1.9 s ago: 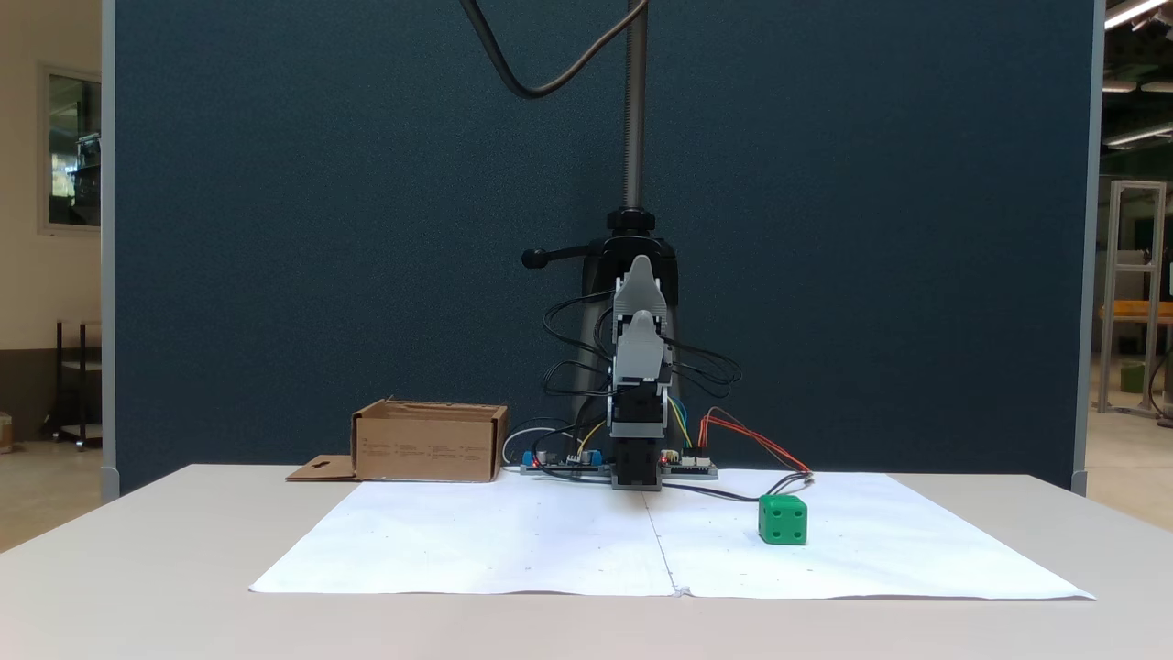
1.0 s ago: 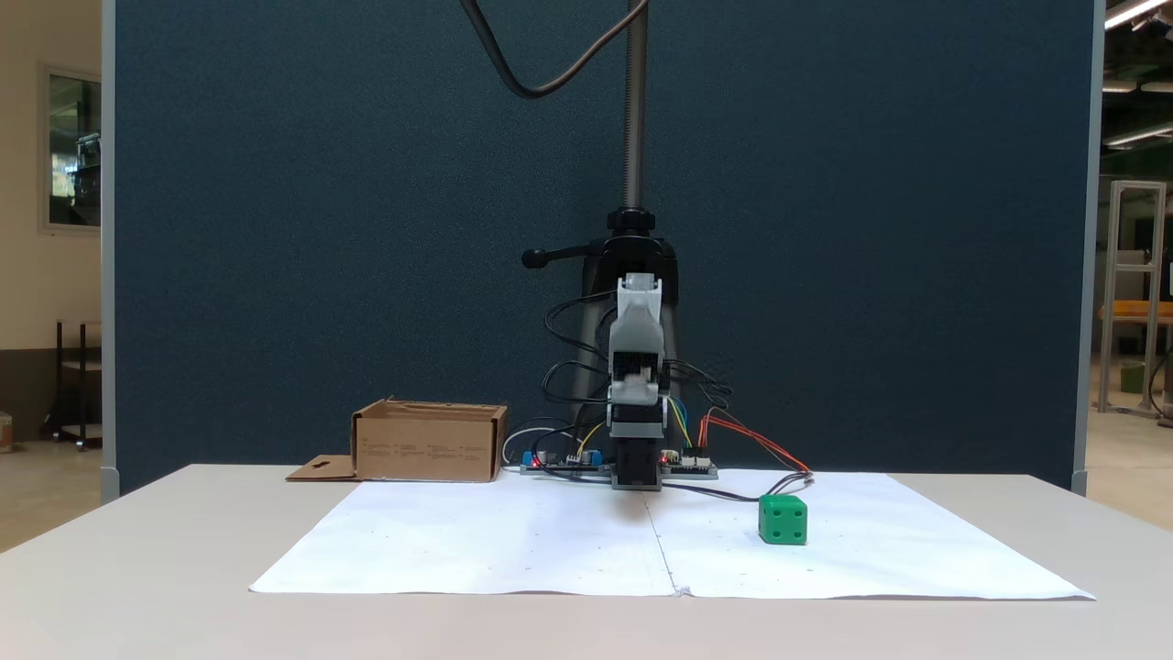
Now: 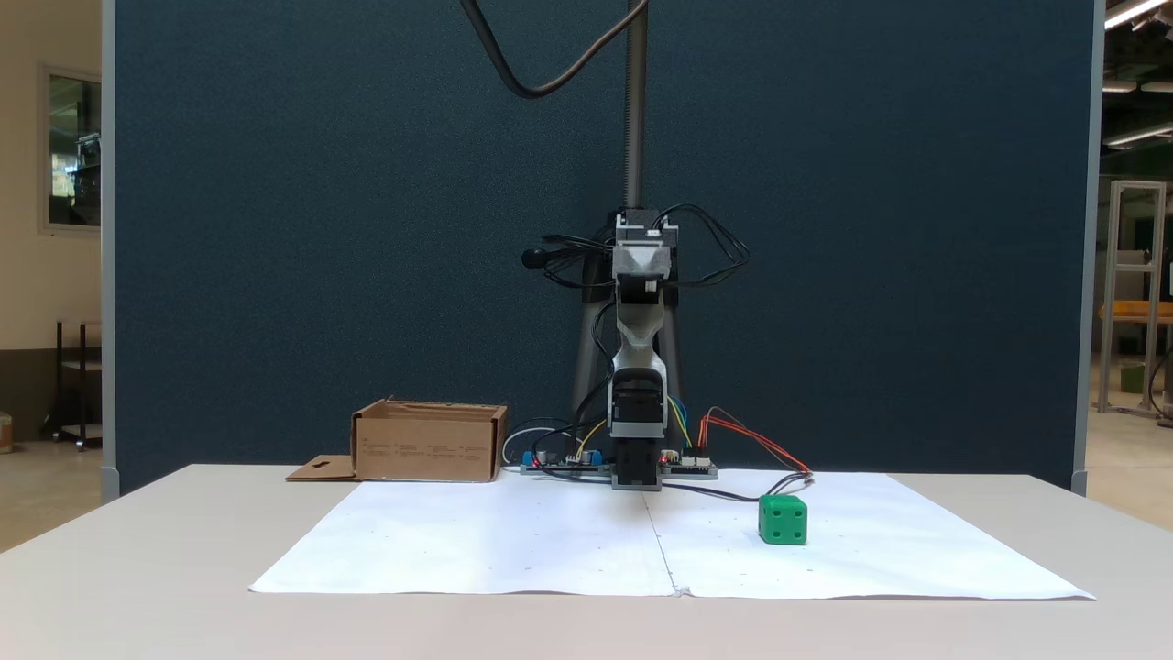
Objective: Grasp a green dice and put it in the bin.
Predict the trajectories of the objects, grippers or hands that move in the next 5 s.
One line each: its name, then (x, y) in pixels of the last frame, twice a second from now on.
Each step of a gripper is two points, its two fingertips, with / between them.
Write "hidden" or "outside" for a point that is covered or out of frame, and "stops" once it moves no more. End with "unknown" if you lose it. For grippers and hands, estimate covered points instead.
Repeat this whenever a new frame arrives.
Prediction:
grey robot gripper: (640, 264)/(642, 343) (689, 306)/(682, 363) (737, 348)/(723, 383) (786, 391)/(764, 403) (788, 412)/(768, 422) (791, 434)/(771, 440) (786, 466)/(770, 467) (785, 500)/(770, 498) (788, 524)/(773, 517) (785, 538)/(773, 527) (781, 542)/(773, 528)

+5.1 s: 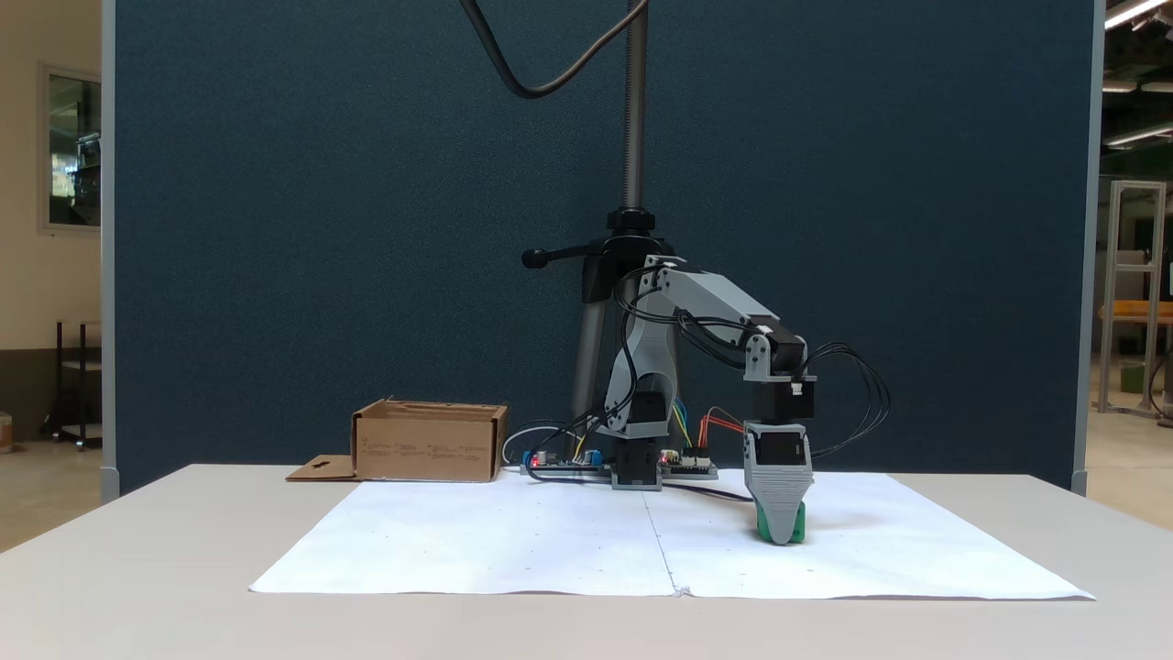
green dice: (781, 519) (777, 515) (799, 400) (680, 368) (521, 351) (444, 345) (442, 362) (433, 418) hidden hidden hidden
grey robot gripper: (781, 543)/(773, 528) (777, 541)/(773, 528) (799, 424)/(795, 416) (666, 387)/(691, 382) (493, 363)/(538, 367) (413, 354)/(462, 362) (415, 371)/(461, 378) (407, 378)/(460, 391) (400, 374)/(458, 389) (387, 341)/(445, 368) (544, 324)/(573, 362)

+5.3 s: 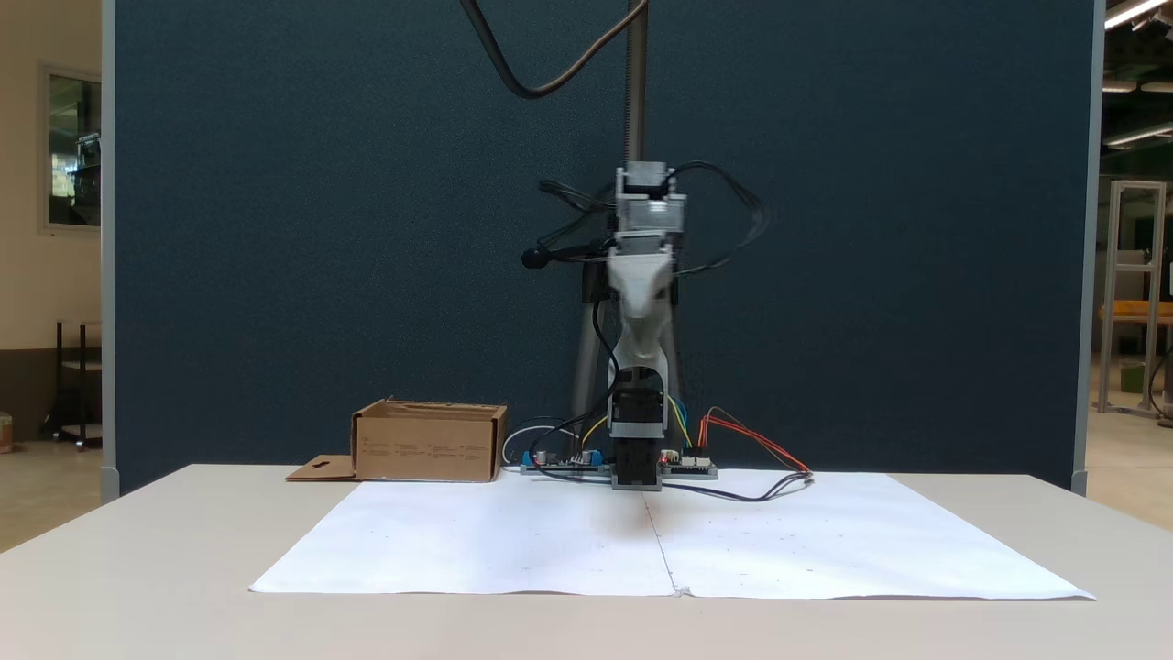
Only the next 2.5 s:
grey robot gripper: (638, 313)/(649, 358) (654, 363)/(656, 394) (643, 339)/(649, 403) (637, 388)/(641, 451) (632, 436)/(634, 498) (635, 400)/(635, 473)

